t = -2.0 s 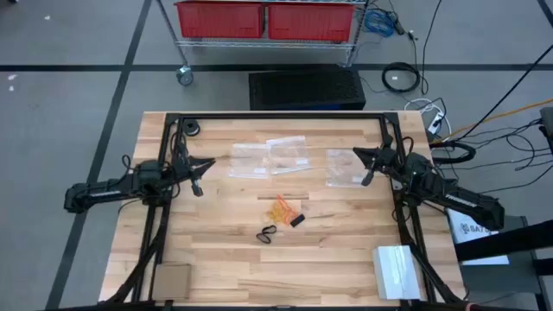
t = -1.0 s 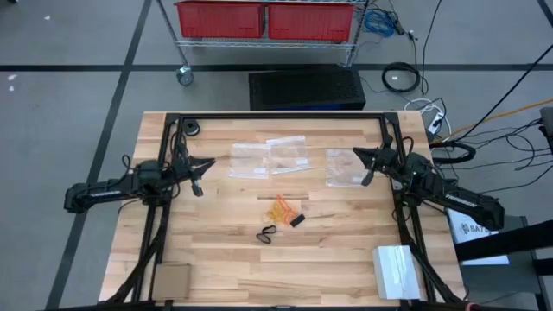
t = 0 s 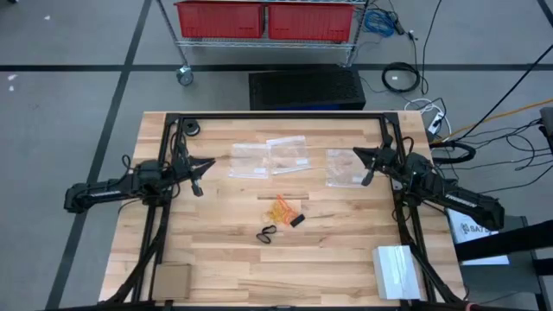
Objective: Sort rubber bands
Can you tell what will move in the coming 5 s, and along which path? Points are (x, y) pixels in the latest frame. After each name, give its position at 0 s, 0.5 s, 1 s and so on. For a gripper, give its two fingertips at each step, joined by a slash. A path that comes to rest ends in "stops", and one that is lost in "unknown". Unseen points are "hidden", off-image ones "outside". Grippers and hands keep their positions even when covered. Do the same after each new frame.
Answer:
clear plastic zip bag: (348, 168) (348, 168) (348, 168) (348, 168) (348, 168) (348, 168) (348, 167) (349, 167) (336, 167) (317, 171) (309, 174)
robot's left gripper: (217, 161)/(218, 163) (217, 161)/(217, 163) (215, 158)/(216, 160) (208, 146)/(209, 147) (213, 153)/(214, 155) (216, 160)/(216, 162) (218, 165)/(219, 167) (219, 165)/(220, 168) (219, 162)/(219, 164) (229, 170)/(229, 173) (265, 173)/(265, 181)
robot's right gripper: (352, 148)/(352, 148) (362, 140)/(362, 140) (345, 153)/(346, 151) (345, 151)/(346, 149) (341, 166)/(342, 163) (340, 182)/(341, 179) (334, 185)/(336, 177) (337, 185)/(337, 182) (324, 185)/(324, 185) (309, 183)/(309, 183) (299, 179)/(299, 179)

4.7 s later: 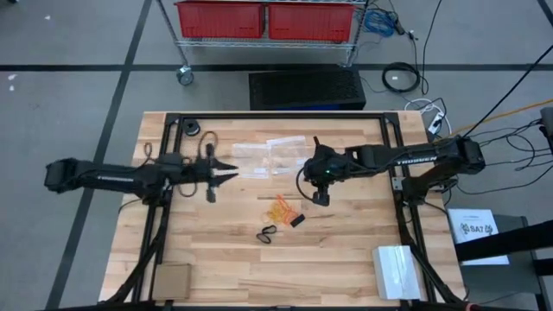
clear plastic zip bag: (310, 173) (307, 174) (305, 175) (303, 177) (299, 181) (297, 186) (298, 190) (303, 192) (305, 198) (307, 191) (311, 177)
robot's left gripper: (240, 169)/(241, 175) (276, 172)/(276, 181) (288, 178)/(287, 186) (289, 179)/(289, 183) (287, 181)/(287, 181) (276, 176)/(276, 176) (266, 175)/(266, 175) (264, 166)/(264, 166) stops
robot's right gripper: (304, 180)/(304, 180) (300, 178)/(300, 178) (299, 178)/(299, 178) (299, 179)/(299, 179) (301, 183)/(301, 178) (302, 196)/(303, 188) (298, 207)/(298, 199) (295, 208)/(296, 201) (296, 210)/(297, 203) (311, 207)/(313, 200) (314, 186)/(316, 180)

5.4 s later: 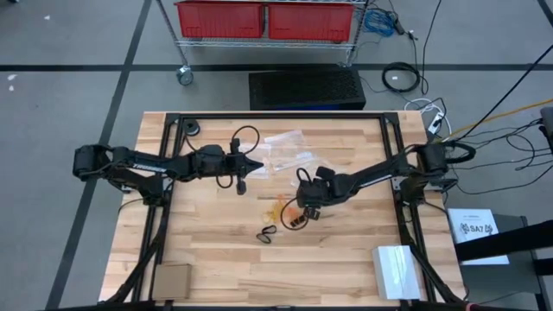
clear plastic zip bag: (314, 177) (317, 174) (306, 192) (297, 201) (296, 202) (295, 202) (294, 201) (294, 197) (293, 193) stops
robot's left gripper: (263, 165)/(263, 165) (263, 165)/(263, 165) (265, 173)/(265, 174) (272, 183)/(271, 191) (278, 186)/(276, 196) (280, 189)/(279, 194) (280, 188)/(280, 188) (280, 186)/(280, 186) stops
robot's right gripper: (309, 195)/(311, 188) (311, 191)/(311, 191) (308, 196)/(308, 196) (304, 198)/(304, 198) (304, 197)/(304, 197) (303, 197)/(303, 197) (299, 195)/(299, 193) (285, 189)/(286, 182) (283, 187)/(284, 182) (283, 185)/(283, 185) (295, 190)/(295, 190)

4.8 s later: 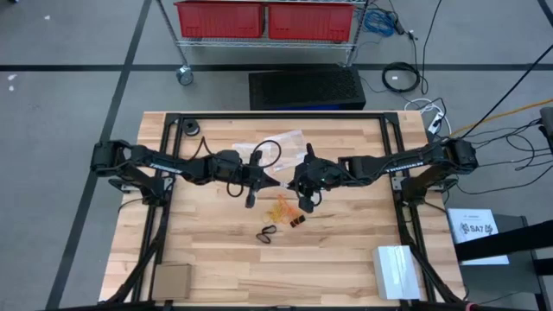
robot's right gripper: (289, 188)/(289, 187) (305, 194)/(305, 193) (319, 196)/(319, 196) (309, 186)/(310, 182) (295, 185)/(295, 185) (292, 183)/(292, 183) (294, 184)/(294, 184) (293, 187)/(293, 187) (293, 192)/(293, 192) (293, 186)/(293, 186) (292, 192)/(292, 192)

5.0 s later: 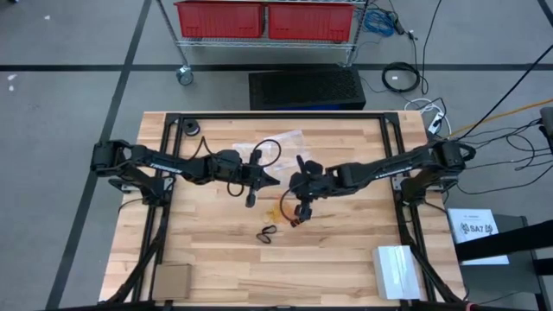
clear plastic zip bag: (293, 190) (292, 191) (292, 192) (292, 194) (293, 194) (293, 194) (292, 196) (292, 199) (292, 191) (289, 169) (281, 165)
robot's left gripper: (279, 183)/(279, 183) (279, 183)/(279, 183) (281, 185)/(281, 185) (282, 186)/(282, 186) (284, 186)/(284, 186) (284, 185)/(284, 185) (284, 185)/(284, 185) (282, 181)/(282, 181) (281, 173)/(281, 174) (274, 158)/(274, 158) (260, 151)/(260, 151)
robot's right gripper: (292, 192)/(292, 192) (285, 189)/(285, 189) (289, 183)/(289, 183) (283, 192)/(285, 185) (285, 186)/(285, 186) (277, 190)/(277, 190) (278, 195)/(280, 185) (286, 192)/(287, 182) (294, 174)/(296, 163) (296, 201)/(297, 191) (278, 205)/(279, 197)

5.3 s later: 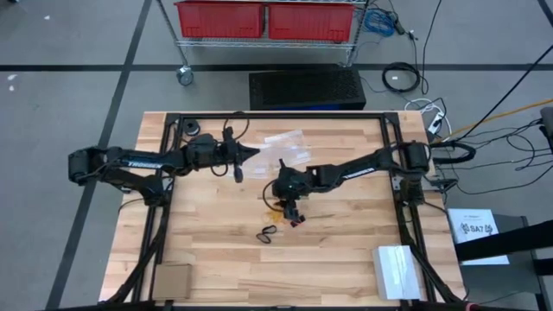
yellow rubber band: (277, 210) (277, 210) (274, 208) (275, 201) (276, 193) hidden hidden hidden hidden hidden hidden
robot's right gripper: (275, 203)/(274, 196) (275, 204)/(275, 201) (267, 200)/(267, 200) (265, 196)/(265, 196) (264, 179)/(264, 179) (268, 150)/(268, 150) (275, 134)/(275, 134) (278, 129)/(278, 129) (283, 129)/(283, 129) (283, 137)/(283, 137) (281, 138)/(281, 138)

